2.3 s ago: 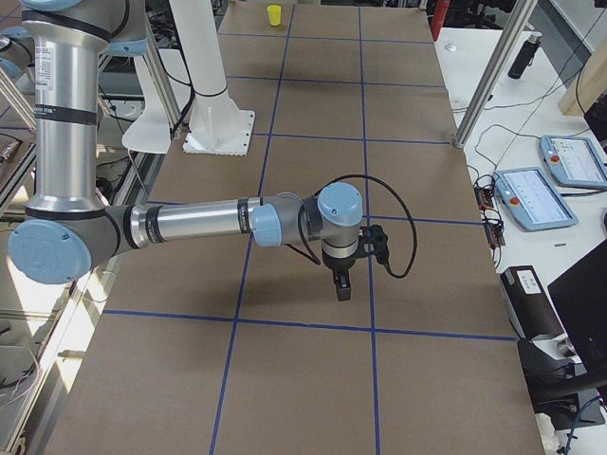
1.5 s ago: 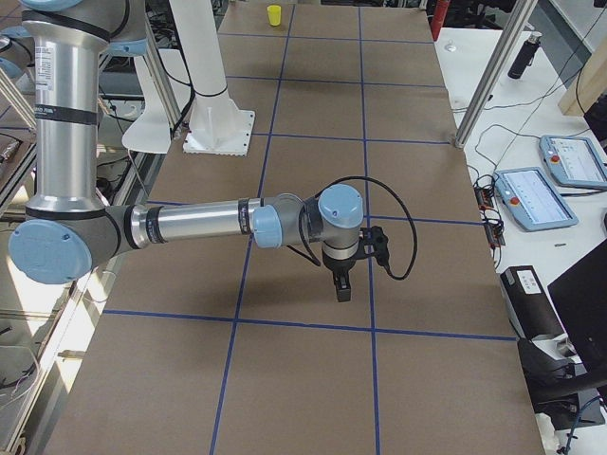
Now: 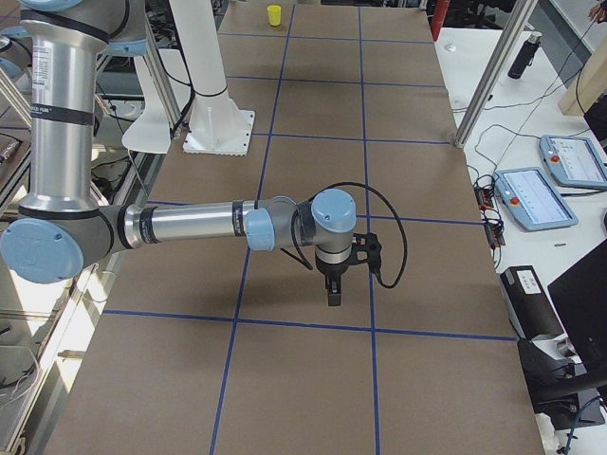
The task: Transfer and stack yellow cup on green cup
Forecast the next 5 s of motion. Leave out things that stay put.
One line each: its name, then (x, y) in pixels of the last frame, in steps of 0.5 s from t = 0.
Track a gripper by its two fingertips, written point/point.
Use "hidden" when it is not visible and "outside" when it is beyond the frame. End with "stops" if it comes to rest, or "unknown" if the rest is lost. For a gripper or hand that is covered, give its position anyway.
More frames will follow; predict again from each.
robot's left gripper: outside outside (271, 8)/(285, 14) (266, 14)/(281, 17) (266, 11)/(280, 14) (266, 9)/(281, 12) (267, 7)/(281, 10) (269, 6)/(280, 9) outside/(281, 1) outside outside
robot's right gripper: (330, 268)/(333, 300) (328, 271)/(327, 302) (327, 271)/(326, 303) (328, 270)/(327, 302) (328, 270)/(327, 302) (328, 270)/(327, 302) (328, 269)/(327, 301) (330, 268)/(329, 299) (331, 267)/(330, 298) (333, 264)/(333, 296) (339, 259)/(340, 291)

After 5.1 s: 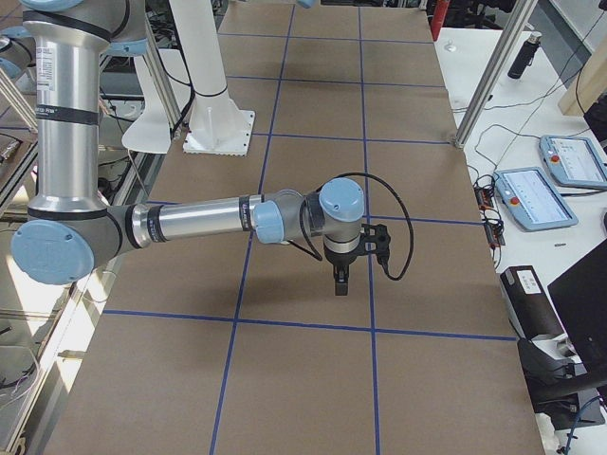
yellow cup: hidden hidden (386, 4) (380, 21) (367, 43) (352, 66) (344, 72) (337, 78) hidden hidden hidden
robot's left gripper: outside outside (390, 6)/(397, 11) (389, 26)/(388, 30) (373, 55)/(365, 56) (361, 74)/(352, 74) (356, 78)/(346, 78) (343, 87)/(331, 88) (335, 94)/(323, 96) (326, 98)/(313, 100) (324, 100)/(311, 101)
robot's right gripper: (340, 258)/(341, 290) (346, 249)/(349, 279) (349, 243)/(353, 272) (351, 233)/(357, 261) (350, 211)/(357, 237) (348, 175)/(352, 200) (345, 138)/(349, 162) (342, 120)/(347, 143) (343, 121)/(347, 144) (333, 100)/(336, 122) (329, 91)/(333, 112)

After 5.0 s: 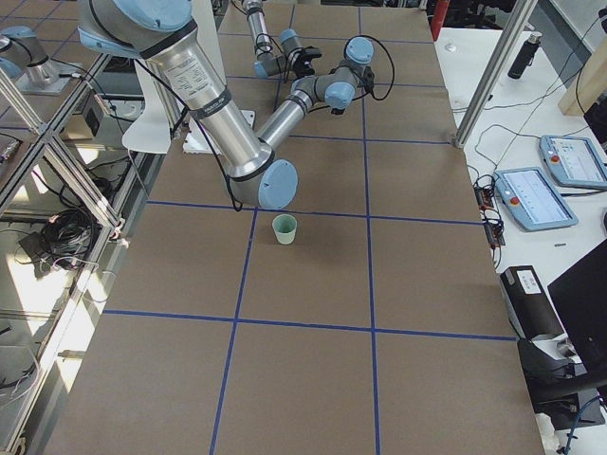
yellow cup: hidden hidden hidden (317, 97) (315, 98) (313, 99) (312, 100) (311, 100) (311, 100) (311, 100) (324, 108)
robot's right gripper: (329, 91)/(333, 112) (333, 89)/(336, 108) (327, 89)/(330, 108) (321, 91)/(324, 109) (315, 92)/(317, 110) (314, 97)/(316, 112) (313, 102)/(314, 109) (313, 104)/(313, 108) (312, 103)/(313, 106) (312, 103)/(313, 104) (319, 108)/(319, 109)

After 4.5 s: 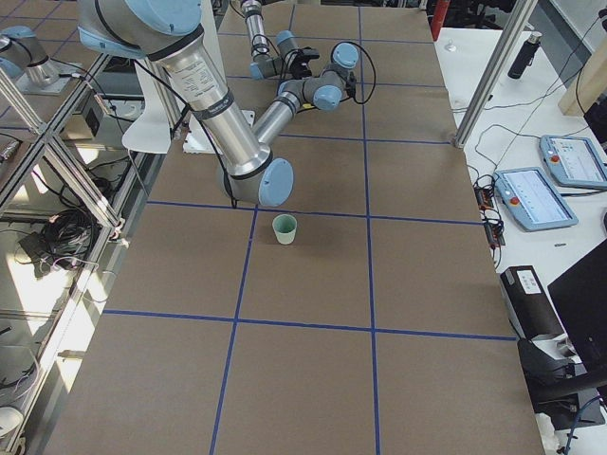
yellow cup: (311, 100) (325, 109) (339, 118) (356, 142) (374, 169) (378, 190) (348, 198) (319, 206) (296, 212) (289, 214) (286, 216)
robot's left gripper: (324, 99)/(306, 101) (324, 98)/(306, 99) (324, 89)/(307, 92) (329, 66)/(314, 72) (354, 41)/(345, 50) (355, 21)/(348, 31) (351, 12)/(344, 21) stops
robot's right gripper: (312, 103)/(313, 104) (321, 109)/(321, 110) (343, 124)/(343, 125) (375, 143)/(375, 144) (401, 172)/(401, 173) (379, 199)/(380, 201) (337, 208)/(337, 210) (310, 213)/(311, 214) (297, 218)/(297, 219) (293, 219)/(293, 220) (291, 219)/(291, 220)

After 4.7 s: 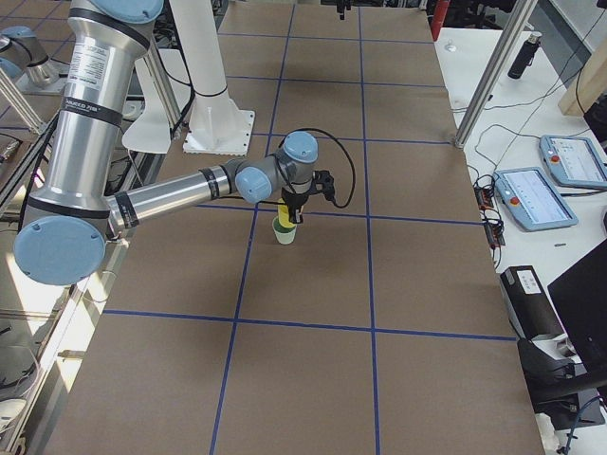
robot's left gripper: (350, 10)/(344, 19) (350, 10)/(343, 19) (350, 9)/(344, 18) (350, 8)/(344, 17) outside/(346, 3) outside stops
robot's right gripper: (292, 219)/(292, 220) (291, 220)/(291, 221) (290, 222)/(291, 223) (290, 215)/(293, 227) (298, 216)/(304, 241) (315, 256)/(322, 283) (321, 300)/(323, 333) (331, 291)/(331, 325) (333, 273)/(333, 307) (332, 275)/(331, 310) (332, 280)/(330, 315)

